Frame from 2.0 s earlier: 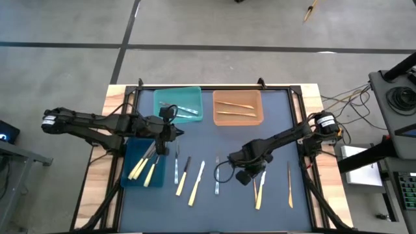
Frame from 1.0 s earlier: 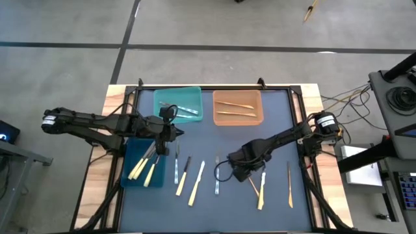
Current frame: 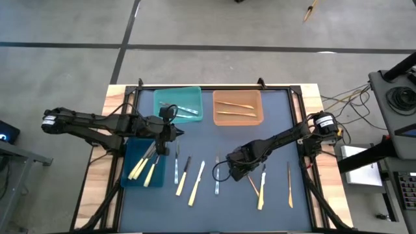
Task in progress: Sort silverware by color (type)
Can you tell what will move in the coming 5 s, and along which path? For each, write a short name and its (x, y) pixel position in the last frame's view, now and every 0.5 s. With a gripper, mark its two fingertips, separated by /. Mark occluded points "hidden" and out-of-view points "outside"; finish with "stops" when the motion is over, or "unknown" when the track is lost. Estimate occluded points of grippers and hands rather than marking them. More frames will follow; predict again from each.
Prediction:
copper knife: (254, 186) (252, 182) (244, 175) (225, 138) (230, 120) (234, 102) (235, 99) (235, 100) (236, 102) stops
robot's left gripper: (184, 132)/(184, 132) (184, 132)/(184, 132) (187, 138)/(187, 138) (188, 141)/(188, 141) (189, 135)/(189, 135) (189, 122)/(189, 122) stops
robot's right gripper: (243, 171)/(246, 169) (243, 168)/(243, 168) (233, 161)/(233, 161) (217, 136)/(217, 136) (208, 98)/(208, 98) (225, 91)/(225, 91) (225, 95)/(225, 95) (226, 96)/(226, 96) (228, 99)/(228, 99) stops

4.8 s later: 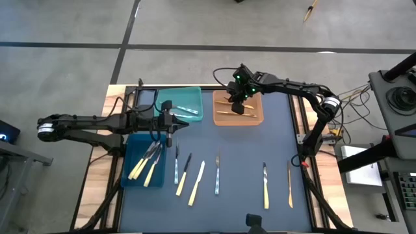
copper knife: (237, 104) (237, 105) (234, 113) stops
robot's right gripper: (229, 101)/(229, 101) (228, 100)/(228, 100) (225, 103)/(225, 103) (225, 104)/(225, 103) (224, 104)/(225, 103) (224, 104)/(225, 103) (224, 100)/(224, 99) (217, 108)/(217, 107) (209, 131)/(209, 130) (211, 146)/(211, 145) (229, 158)/(230, 156)

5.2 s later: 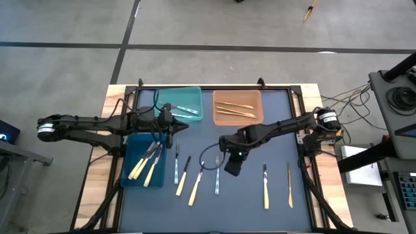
robot's right gripper: (233, 164)/(233, 163) (248, 172)/(249, 171) (264, 175)/(264, 175) (285, 172)/(285, 172) (289, 170)/(289, 170) (290, 170)/(290, 170) (288, 171)/(293, 170) (287, 172)/(292, 171) (285, 173)/(290, 171) (283, 173)/(286, 172) (283, 172)/(284, 172)

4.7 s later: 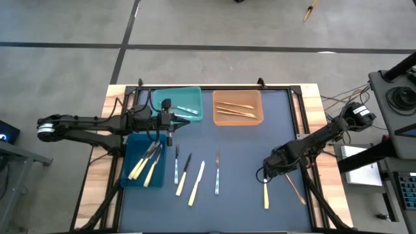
copper knife: (293, 186) (291, 187) (287, 185) (280, 179) (265, 153) (249, 132) (236, 123) (224, 114) (224, 109) (224, 103) (223, 97)
robot's right gripper: (283, 173)/(285, 172) (283, 172)/(283, 172) (280, 170)/(281, 170) (274, 163)/(274, 163) (264, 143)/(264, 143) (235, 122)/(235, 122) (223, 114)/(223, 114) (224, 111)/(224, 111) (225, 105)/(225, 105) (226, 97)/(226, 97) (219, 94)/(219, 93)

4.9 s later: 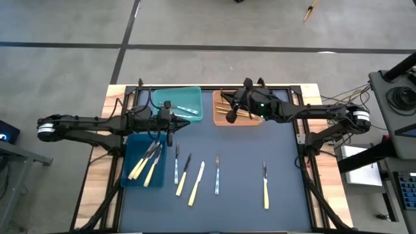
copper knife: (222, 98) (224, 96) (227, 95) (233, 96) (238, 97) (237, 97) (236, 97) (235, 101) stops
robot's right gripper: (221, 94)/(221, 94) (214, 92)/(214, 91) (224, 91)/(224, 91) (232, 95)/(232, 95) (230, 96)/(230, 96) (229, 95)/(229, 95) (229, 95)/(229, 95) (229, 98)/(229, 97) stops

